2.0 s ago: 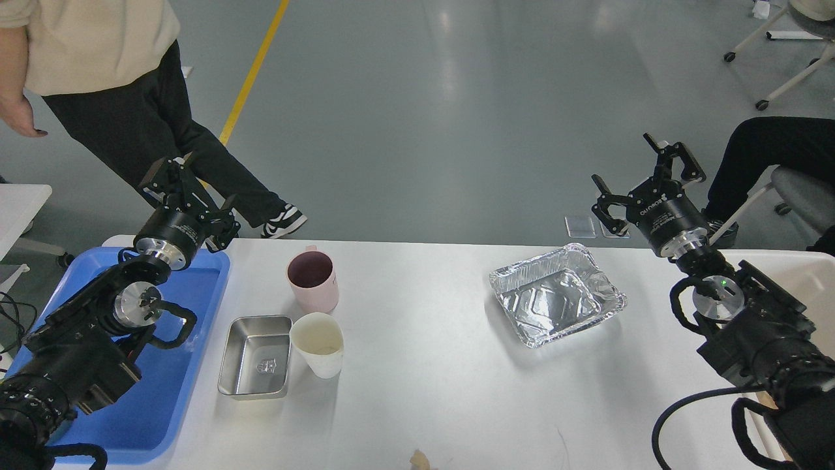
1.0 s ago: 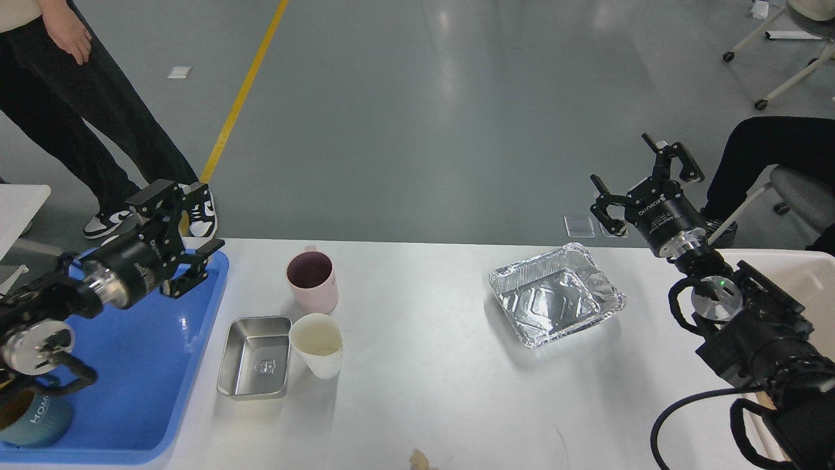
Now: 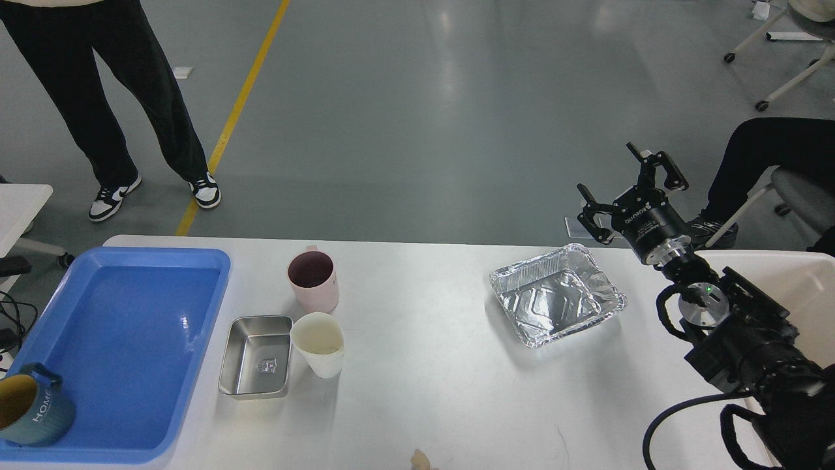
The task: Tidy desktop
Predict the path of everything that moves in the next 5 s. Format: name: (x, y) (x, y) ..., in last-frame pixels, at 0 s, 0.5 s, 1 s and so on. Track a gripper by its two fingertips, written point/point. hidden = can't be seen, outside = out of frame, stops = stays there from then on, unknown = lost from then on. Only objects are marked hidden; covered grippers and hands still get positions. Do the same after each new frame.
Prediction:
pink mug: (313, 279) (313, 279) (313, 279) (313, 279) (313, 279) (312, 270) (310, 248) (272, 205) (104, 135) (57, 299) (122, 378)
robot's left gripper: (32, 268)/(19, 335) (29, 265)/(1, 325) (220, 231)/(183, 268) (291, 239)/(251, 261) (294, 267)/(256, 283) (300, 274)/(273, 285) (287, 290)/(287, 290) (243, 198)/(243, 198) (60, 145)/(60, 145) (20, 305)/(20, 305) (95, 383)/(95, 383)
robot's right gripper: (628, 149)/(584, 186) (623, 134)/(578, 172) (623, 132)/(577, 171) (634, 138)/(587, 177) (634, 142)/(587, 180) (634, 145)/(588, 183) (636, 146)/(590, 185) (636, 145)/(590, 184) (626, 136)/(581, 176) (622, 145)/(578, 185) (620, 149)/(576, 188)

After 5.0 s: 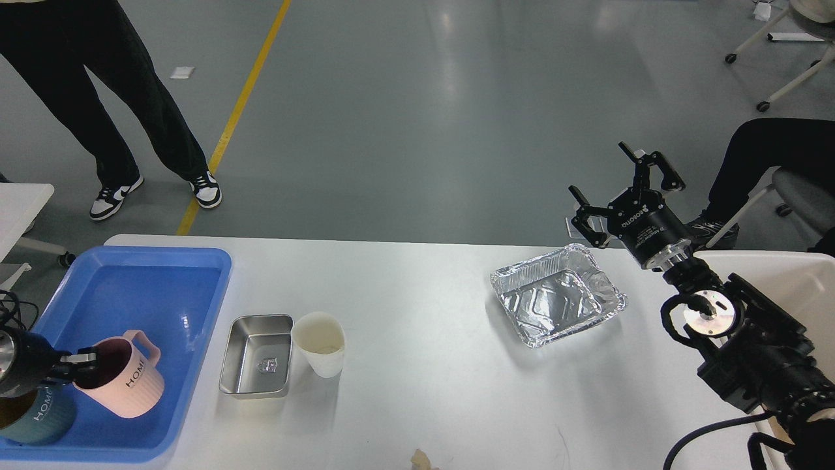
pink mug: (121, 376) (128, 393) stops
robot's left gripper: (91, 381)/(91, 381) (112, 393)/(80, 399) (126, 385)/(67, 396) (100, 203)/(47, 228) (155, 225)/(105, 245) outside (18, 299)/outside (185, 280)/(138, 297) (240, 322)/(194, 334) (240, 337)/(200, 347) (240, 346)/(215, 351)
robot's right gripper: (620, 147)/(576, 187) (623, 151)/(579, 190) (622, 151)/(578, 190) (621, 148)/(577, 188) (621, 150)/(577, 189) (609, 150)/(567, 190) (611, 152)/(569, 193) (606, 149)/(564, 190) (611, 152)/(569, 193) (613, 159)/(572, 199) (616, 163)/(576, 204)

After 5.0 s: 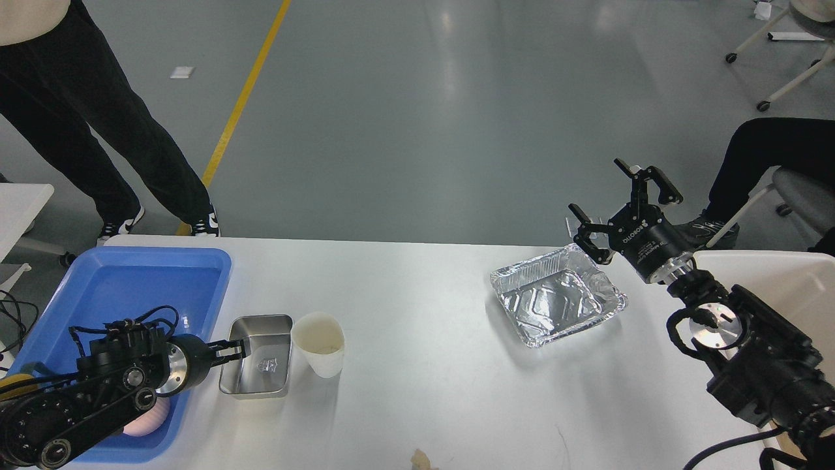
small steel tray: (256, 356) (257, 355) (243, 337) (126, 170) (75, 165) (100, 234) (121, 280) (126, 313) stops
robot's left gripper: (241, 348)/(216, 353) (242, 361)/(234, 362) (225, 351)/(225, 351) (75, 135)/(75, 135) (42, 176)/(42, 176) (59, 256)/(58, 257) (101, 294)/(98, 295) (97, 317)/(86, 325) (94, 282)/(61, 320) (35, 164)/(27, 216) (184, 75)/(212, 129)

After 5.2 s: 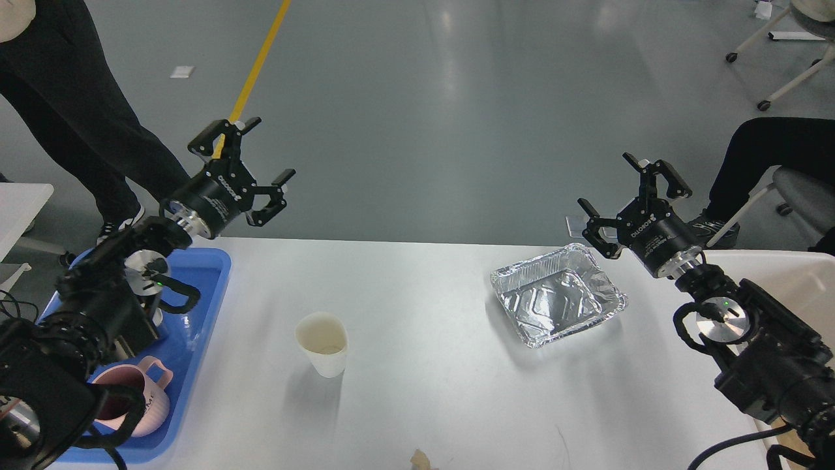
robot's left gripper: (258, 116)/(287, 163) (291, 145)/(324, 187) (292, 171)/(324, 211) (311, 194)/(342, 233) (300, 212)/(332, 250) (274, 231)/(307, 268) (273, 239)/(306, 275) (272, 238)/(305, 274) (273, 238)/(306, 274) (272, 247)/(305, 282) (269, 248)/(303, 283)
robot's right gripper: (625, 157)/(584, 198) (644, 155)/(599, 194) (676, 183)/(668, 234) outside (766, 309)/(818, 342) (631, 261)/(681, 263) (597, 253)/(645, 249) (585, 268)/(630, 263) (590, 280)/(629, 274) (585, 287)/(610, 281) (586, 290)/(607, 284)

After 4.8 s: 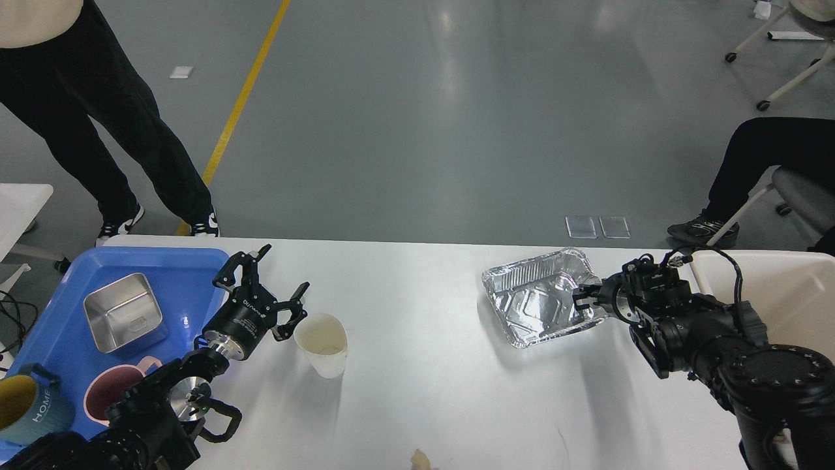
aluminium foil tray: (545, 298) (540, 298) (526, 290) (538, 256) (585, 192) (544, 174) (500, 226) (500, 239) (503, 238) (489, 246) (478, 243)
robot's left gripper: (270, 247)/(304, 282) (267, 249)/(301, 284) (265, 249)/(300, 284) (261, 254)/(295, 288) (261, 247)/(295, 282) (244, 245)/(278, 280) (233, 244)/(268, 279) (225, 243)/(259, 278) (233, 245)/(256, 286) (177, 222)/(173, 275) outside
robot's right gripper: (585, 287)/(606, 282) (584, 295)/(601, 290) (582, 297)/(582, 297) (586, 267)/(586, 267) (660, 180)/(660, 180) (617, 161)/(617, 161) (536, 245)/(536, 245) (552, 245)/(552, 245) (553, 245)/(553, 245) (540, 253)/(540, 253) (531, 249)/(531, 249)

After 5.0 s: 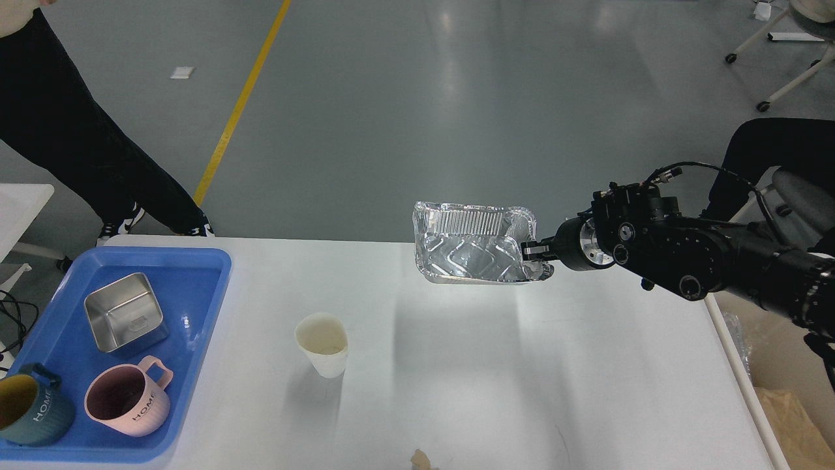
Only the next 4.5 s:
white paper cup: (324, 345) (324, 345) (324, 345) (324, 344) (325, 342) (307, 333) (286, 168) (345, 106) (420, 151) (476, 197)
robot's left gripper: outside (117, 253)/(72, 291) (256, 304)/(208, 316) (306, 329)/(268, 333) (310, 335)/(299, 335) (295, 340)/(295, 340) (270, 162)/(270, 162) (347, 97)/(346, 97) (465, 168)/(464, 168) (468, 194)/(443, 194)

